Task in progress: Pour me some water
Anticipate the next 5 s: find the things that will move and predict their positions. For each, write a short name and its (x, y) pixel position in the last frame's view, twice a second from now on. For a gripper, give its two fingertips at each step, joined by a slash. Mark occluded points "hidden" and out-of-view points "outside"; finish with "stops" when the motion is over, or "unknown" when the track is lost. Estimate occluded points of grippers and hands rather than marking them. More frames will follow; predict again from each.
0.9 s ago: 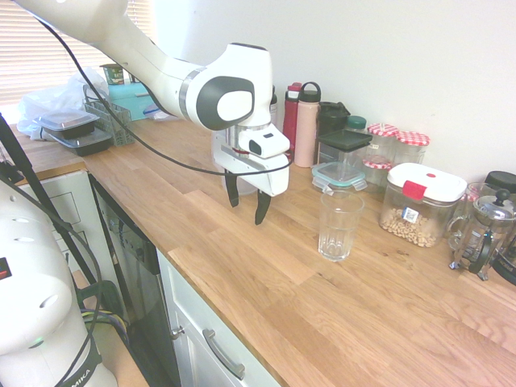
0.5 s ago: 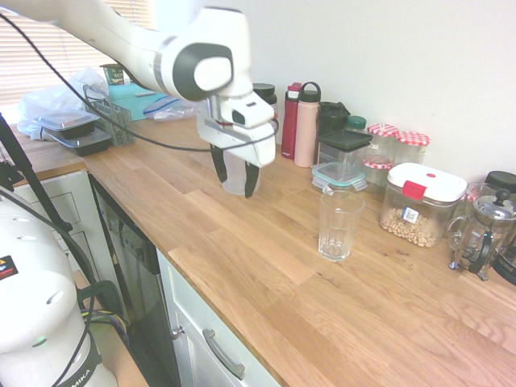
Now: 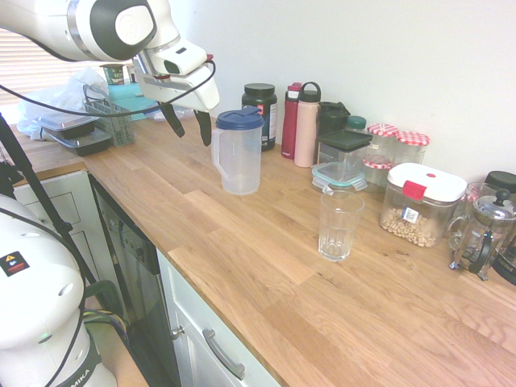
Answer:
clear plastic pitcher with blue lid: (239, 151) (239, 151) (239, 151) (238, 151) (232, 149) (237, 154) (281, 185) (325, 217) (362, 240) (376, 229) (388, 223)
gripper: (208, 140)/(184, 133) (229, 150)/(208, 143) (232, 147)/(213, 141) (224, 145)/(215, 142) (219, 146)/(217, 145) (206, 136)/(204, 135) (196, 142)/(193, 141) (253, 194)/(249, 193) (367, 215)/(361, 214) (377, 183)/(372, 183) (378, 168)/(374, 169)

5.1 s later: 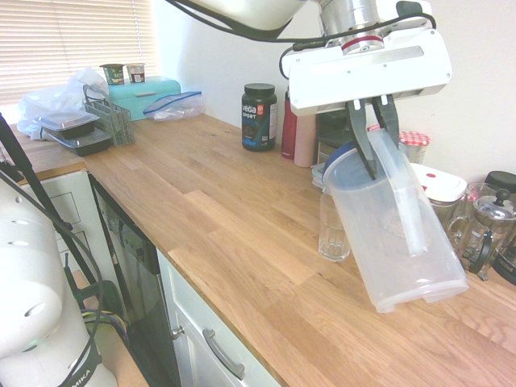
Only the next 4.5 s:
clear plastic pitcher with blue lid: (392, 222) (377, 227) (379, 221) (358, 206) (331, 216) (269, 183) (231, 160) (230, 155) stops
gripper: (385, 166)/(381, 167) (372, 178)/(368, 179) (372, 174)/(368, 174) (363, 165)/(358, 165) (341, 203)/(336, 203) (258, 189)/(254, 189) (213, 149)/(211, 149) (213, 146)/(212, 145) (212, 150)/(210, 149) (213, 154)/(209, 152)

